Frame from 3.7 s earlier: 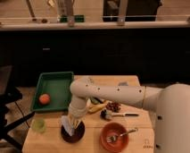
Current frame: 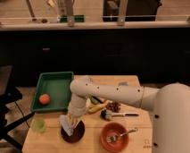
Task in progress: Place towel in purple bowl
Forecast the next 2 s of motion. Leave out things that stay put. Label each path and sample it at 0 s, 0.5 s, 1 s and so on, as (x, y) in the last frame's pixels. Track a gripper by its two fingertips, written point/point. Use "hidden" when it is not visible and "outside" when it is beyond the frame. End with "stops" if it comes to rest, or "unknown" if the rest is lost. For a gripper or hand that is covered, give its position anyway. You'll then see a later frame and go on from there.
light blue-gray towel: (67, 125) (67, 125) (67, 125) (70, 129) (70, 129)
robot's right gripper: (76, 129)/(67, 125) (76, 129)/(67, 125) (76, 130)/(66, 125) (81, 132)/(61, 123) (81, 132)/(61, 123)

